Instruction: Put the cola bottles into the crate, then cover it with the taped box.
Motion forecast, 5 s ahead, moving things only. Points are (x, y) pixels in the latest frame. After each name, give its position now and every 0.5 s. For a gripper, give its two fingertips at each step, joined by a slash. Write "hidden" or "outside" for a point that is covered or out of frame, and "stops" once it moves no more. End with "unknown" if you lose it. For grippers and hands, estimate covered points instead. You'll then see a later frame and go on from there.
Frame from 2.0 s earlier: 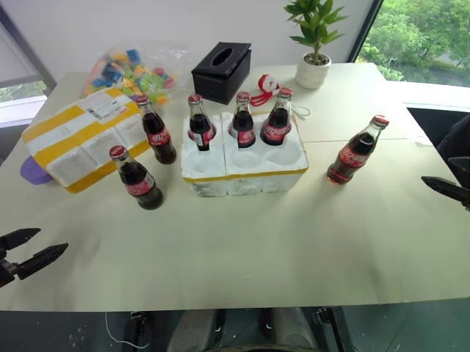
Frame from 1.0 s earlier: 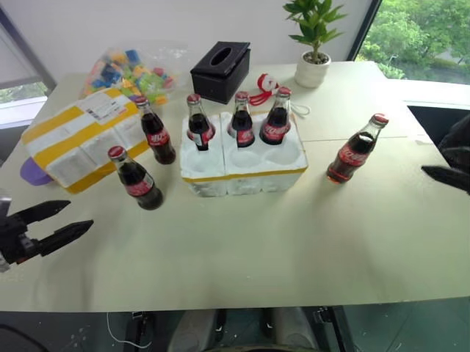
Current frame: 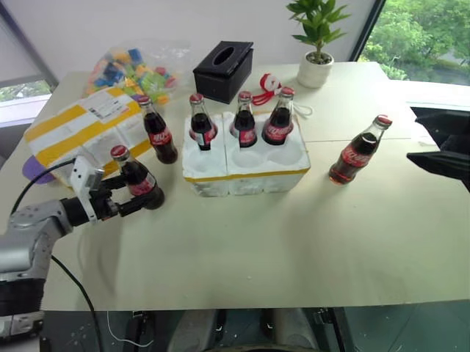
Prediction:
glass cola bottle: (138, 180) (137, 181) (149, 114) (238, 120) (253, 125) (252, 150) stops
glass cola bottle: (157, 133) (157, 133) (157, 133) (157, 133) (164, 130) (164, 130) (158, 131) (167, 130) (165, 130) (163, 130) (166, 124)
white foam box with yellow tape: (88, 139) (88, 139) (88, 139) (88, 139) (95, 134) (95, 134) (90, 137) (98, 133) stops
left gripper: (137, 176)/(154, 197) (142, 172)/(161, 185) (166, 115)/(183, 139) (248, 116)/(260, 141) (262, 121)/(274, 142) (259, 131)/(268, 160) (169, 107)/(186, 136) (130, 128)/(157, 142) (146, 129)/(169, 141) (158, 128)/(178, 138) (169, 122)/(189, 135)
right gripper: (406, 155)/(415, 120) (399, 156)/(408, 120) (379, 162)/(388, 129) (375, 166)/(391, 136) (376, 168)/(394, 139) (372, 163)/(391, 134) (363, 162)/(382, 133) (364, 160)/(381, 132) (363, 161)/(381, 133) stops

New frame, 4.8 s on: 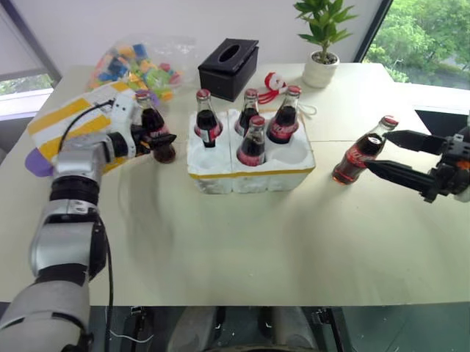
glass cola bottle: (156, 129) (182, 116) (202, 120) (208, 141) (209, 148) (210, 148) (210, 148) (202, 150) stops
glass cola bottle: (363, 154) (363, 154) (363, 154) (363, 154) (363, 154) (363, 154) (361, 154) (357, 150) (370, 134) (317, 100) (295, 124)
white foam box with yellow tape: (98, 133) (98, 133) (98, 133) (98, 133) (98, 133) (98, 133) (98, 133) (89, 136) (89, 136) (84, 139) (83, 139)
left gripper: (157, 126)/(177, 136) (188, 115)/(206, 133) (210, 118)/(225, 142) (210, 127)/(223, 155) (179, 122)/(189, 155) (166, 134)/(168, 170) (169, 138)/(173, 175) (173, 139)/(176, 177) stops
right gripper: (363, 163)/(382, 135) (362, 166)/(381, 138) (363, 167)/(384, 140) (367, 168)/(390, 143) (372, 184)/(398, 165) (365, 183)/(392, 173) (353, 164)/(378, 159) (337, 153)/(361, 148) (347, 139)/(372, 132) (292, 113)/(320, 106) (274, 137)/(298, 127)

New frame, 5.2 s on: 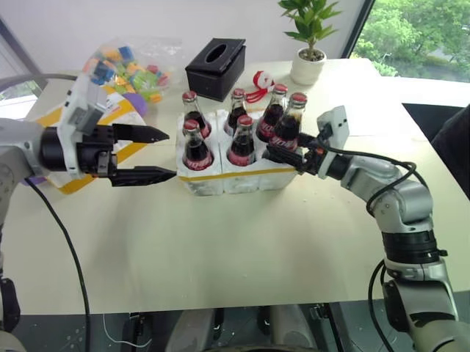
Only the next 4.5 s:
glass cola bottle: (286, 133) (280, 144) (286, 145) (286, 145) (286, 145) (286, 145) (286, 145) (286, 145) (286, 145) hidden
white foam box with yellow tape: (82, 139) (82, 139) (89, 136) (89, 136) (91, 133) (93, 103) (133, 66) (236, 70) (247, 107) (245, 122)
left gripper: (170, 137)/(177, 174) (117, 136)/(141, 164) (7, 183)/(34, 204) (37, 164)/(53, 183) (47, 158)/(56, 171) (39, 128)/(47, 140) (58, 87)/(63, 100) (137, 75)/(140, 87) (164, 98)/(167, 109) (117, 132)/(126, 175)
right gripper: (267, 147)/(289, 135) (307, 128)/(327, 103) (356, 128)/(376, 100) (364, 122)/(385, 95) (372, 123)/(395, 97) (371, 141)/(392, 116) (366, 156)/(388, 131) (358, 156)/(380, 133) (361, 149)/(386, 127) (366, 149)/(391, 128)

